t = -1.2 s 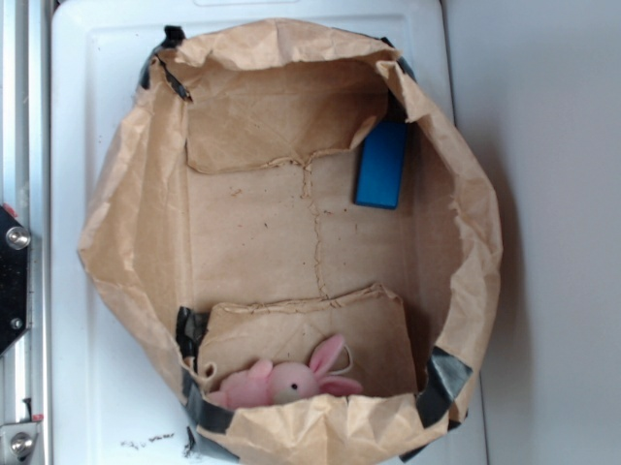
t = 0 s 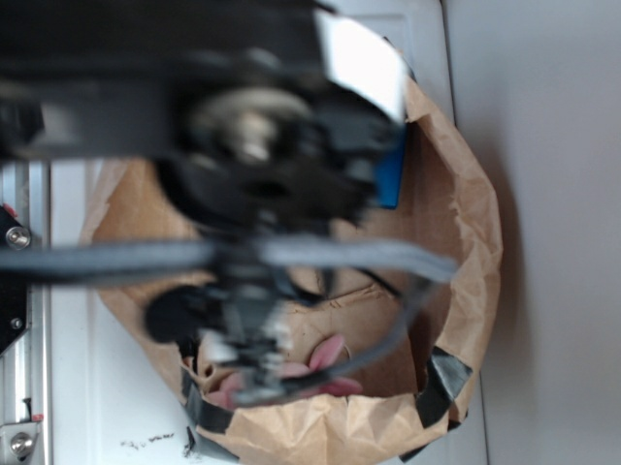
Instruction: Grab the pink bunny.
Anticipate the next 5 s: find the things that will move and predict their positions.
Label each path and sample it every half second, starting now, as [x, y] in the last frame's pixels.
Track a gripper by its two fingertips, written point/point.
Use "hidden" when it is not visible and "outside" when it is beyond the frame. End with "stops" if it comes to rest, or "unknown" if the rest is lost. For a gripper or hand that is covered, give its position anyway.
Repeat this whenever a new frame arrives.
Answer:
pink plush bunny: [279, 386] [279, 386] [279, 386] [279, 386] [279, 386] [279, 386] [279, 386] hidden hidden [206, 341] [198, 278]
black robot gripper: [270, 221]/[252, 341] [316, 259]/[300, 353] [324, 271]/[307, 359] [318, 285]/[305, 372] [309, 308]/[303, 392] [326, 328]/[315, 402] [321, 345]/[312, 410] [318, 361]/[310, 410] [297, 372]/[292, 400] [241, 325]/[242, 355] [246, 263]/[253, 293]

